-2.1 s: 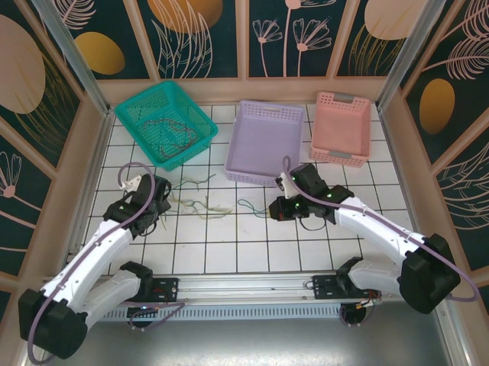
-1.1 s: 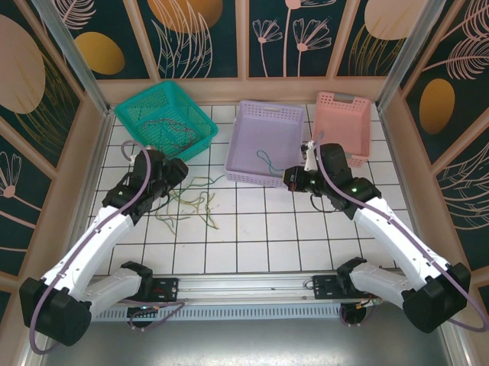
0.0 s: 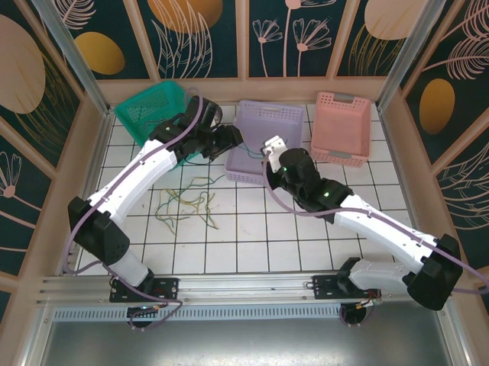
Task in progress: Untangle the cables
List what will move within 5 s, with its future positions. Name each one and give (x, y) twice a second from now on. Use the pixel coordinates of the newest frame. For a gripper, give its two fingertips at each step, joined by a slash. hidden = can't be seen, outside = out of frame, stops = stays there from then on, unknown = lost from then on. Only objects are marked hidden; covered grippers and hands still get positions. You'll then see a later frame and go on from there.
dark green cable: (253, 153) (257, 155) (256, 156) (255, 159) (255, 161) (258, 163) (262, 170) (270, 179) (277, 185) (278, 181) (278, 179)
robot's left gripper: (226, 148)/(239, 140) (226, 147)/(238, 136) (229, 150)/(236, 144) (230, 151)/(232, 150) (233, 148)/(234, 148) (246, 167)/(246, 167) (256, 179)/(256, 179) (269, 184)/(269, 184) (271, 189)/(271, 189) (272, 184)/(273, 184) (273, 183)/(274, 183)
robot's right gripper: (266, 159)/(267, 159) (259, 163)/(260, 162) (254, 165)/(255, 165) (255, 166)/(255, 166) (266, 164)/(266, 164) (287, 154)/(288, 154) (285, 143)/(285, 143) (283, 141)/(286, 139) (325, 106)/(339, 109) (311, 149)/(308, 168) (306, 143)/(299, 158)

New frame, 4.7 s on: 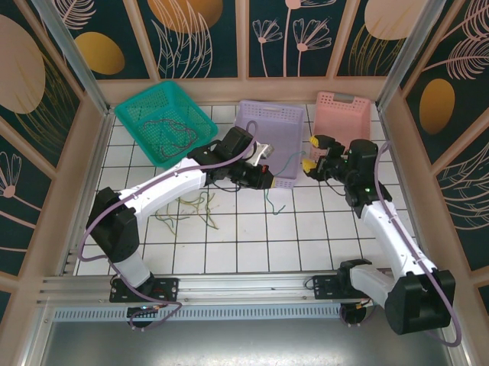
dark green cable: (279, 179) (278, 178) (283, 173) (287, 168) (287, 175) (279, 145) (284, 134) (292, 129) (318, 132) (347, 137) (343, 135)
robot's left gripper: (272, 184)/(273, 184) (273, 183)/(274, 183) (276, 180)/(276, 180) (282, 177)/(283, 178) (281, 186)/(282, 186) (271, 150)/(271, 150) (284, 138)/(284, 138) (287, 137)/(288, 137) (279, 129)/(292, 124) (246, 124)/(264, 118) (238, 137)/(255, 131)
robot's right gripper: (310, 140)/(304, 159) (304, 144)/(300, 154) (307, 142)/(307, 142) (301, 127)/(301, 127) (310, 99)/(324, 105) (297, 145)/(304, 160) (283, 148)/(288, 156) (284, 152)/(284, 152) (305, 142)/(305, 142) (354, 128)/(354, 128) (346, 132)/(346, 132)

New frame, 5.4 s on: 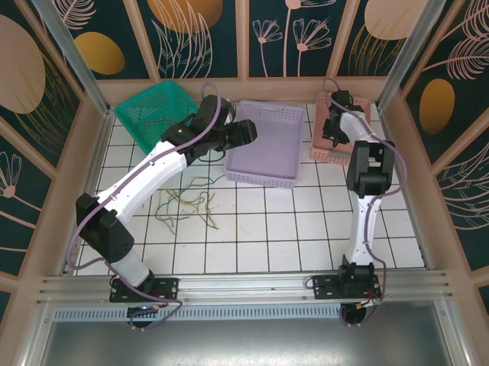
dark green cable: (186, 190) (186, 190) (186, 190) (186, 190) (186, 190) (187, 193) (191, 202) (193, 200) stops
yellow cable with green end: (182, 196) (182, 196) (182, 196) (182, 196) (182, 196) (181, 199) (180, 206) (178, 201) (175, 197) stops
yellow-green cable bundle: (193, 207) (193, 207) (193, 207) (193, 207) (193, 207) (194, 206) (197, 203) stops
robot's left gripper: (234, 137)/(252, 132) (206, 149)/(223, 140) (159, 195)/(174, 180) (157, 201)/(169, 187) (174, 199)/(178, 182) (179, 207)/(181, 193) (178, 200)/(178, 200) (176, 190)/(176, 189) stops
robot's right gripper: (330, 136)/(340, 139) (347, 109)/(357, 115) (276, 162)/(285, 164) (243, 189)/(252, 187) (225, 189)/(234, 187) (225, 188)/(234, 187) (225, 188)/(233, 187) (205, 194)/(211, 189) (194, 203)/(198, 198) (193, 201)/(194, 200) (201, 202)/(201, 202)

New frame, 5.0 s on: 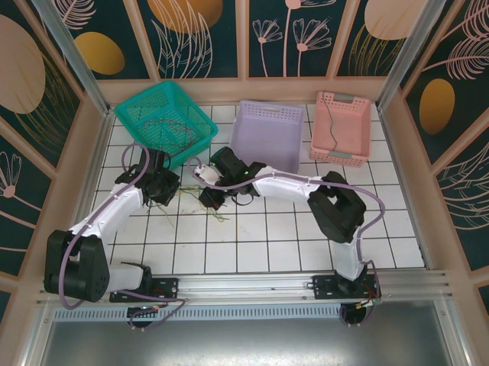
dark green cable: (196, 197) (196, 197) (195, 197) (205, 198) (216, 197) (246, 194) (292, 173) (332, 132) (352, 124) (351, 127) (351, 129)
yellow-green cable bundle: (200, 201) (200, 202) (199, 205) (198, 209) stops
robot's left gripper: (176, 188)/(176, 187) (177, 188)/(178, 188) (179, 187)/(179, 186) (182, 188)/(184, 185) (174, 189)/(177, 184) (171, 189)/(175, 185) (170, 168)/(180, 153) (193, 141)/(200, 128) (194, 138)/(200, 126) (192, 142)/(199, 131) (188, 158)/(195, 145)
robot's right gripper: (201, 202)/(201, 202) (200, 206)/(205, 199) (195, 201)/(195, 200) (205, 201)/(205, 200) (223, 203)/(223, 202) (251, 199)/(251, 199) (275, 172)/(276, 171) (338, 115)/(338, 115) (354, 124)/(355, 124) (349, 140)/(350, 140) (347, 127)/(355, 129)

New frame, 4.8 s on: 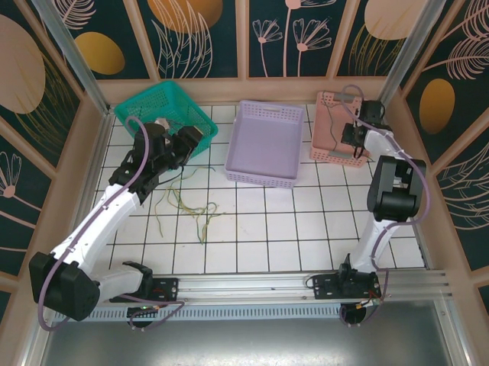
yellow cable with green end: (173, 190) (173, 190) (175, 190) (177, 190) (180, 190) (182, 190) (181, 191) (182, 194) (182, 194) (182, 194) (198, 185)
robot's left gripper: (193, 145)/(199, 134) (173, 191)/(182, 176) (153, 198)/(169, 188) (159, 193)/(176, 187) (172, 195)/(174, 194) (181, 185)/(182, 185) (169, 190)/(169, 189) (161, 197)/(161, 197) (161, 198)/(161, 198) stops
robot's right gripper: (350, 137)/(352, 137) (336, 110)/(346, 113) (237, 173)/(247, 171) (221, 181)/(229, 180) (220, 181)/(227, 180) (205, 168)/(211, 169) (193, 172)/(200, 174) (185, 174)/(193, 176) (188, 169)/(198, 173) (194, 171)/(194, 171) (197, 142)/(197, 142)

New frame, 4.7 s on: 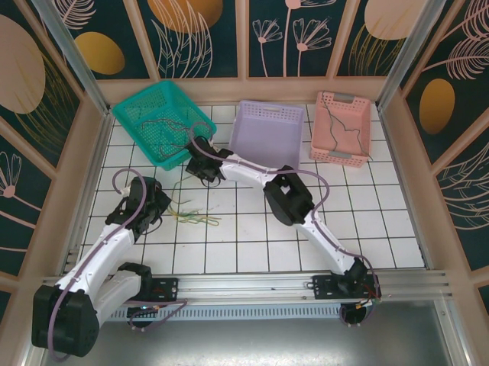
yellow cable with green end: (182, 194) (209, 178) (236, 162) (259, 147) (261, 140) (265, 139) (270, 141) (275, 143) (269, 145) (260, 147) (251, 150)
yellow-green cable bundle: (191, 216) (193, 211) (195, 207) (197, 203) stops
robot's left gripper: (162, 200)/(163, 199) (169, 195)/(169, 195) (181, 150)/(190, 141) (237, 136)/(245, 133) (259, 151)/(269, 150) (256, 146)/(259, 146) (275, 158)/(275, 158) (258, 171)/(272, 172) (206, 169)/(221, 162) (182, 197)/(199, 184) (179, 206)/(194, 193)
robot's right gripper: (196, 170)/(196, 170) (208, 115)/(208, 115) (251, 113)/(251, 113) (262, 116)/(263, 115) (268, 104)/(269, 104) (271, 100)/(271, 100) (266, 101)/(267, 101) (268, 106)/(268, 106) (255, 127)/(255, 127) (253, 123)/(262, 123) (251, 166)/(259, 166)

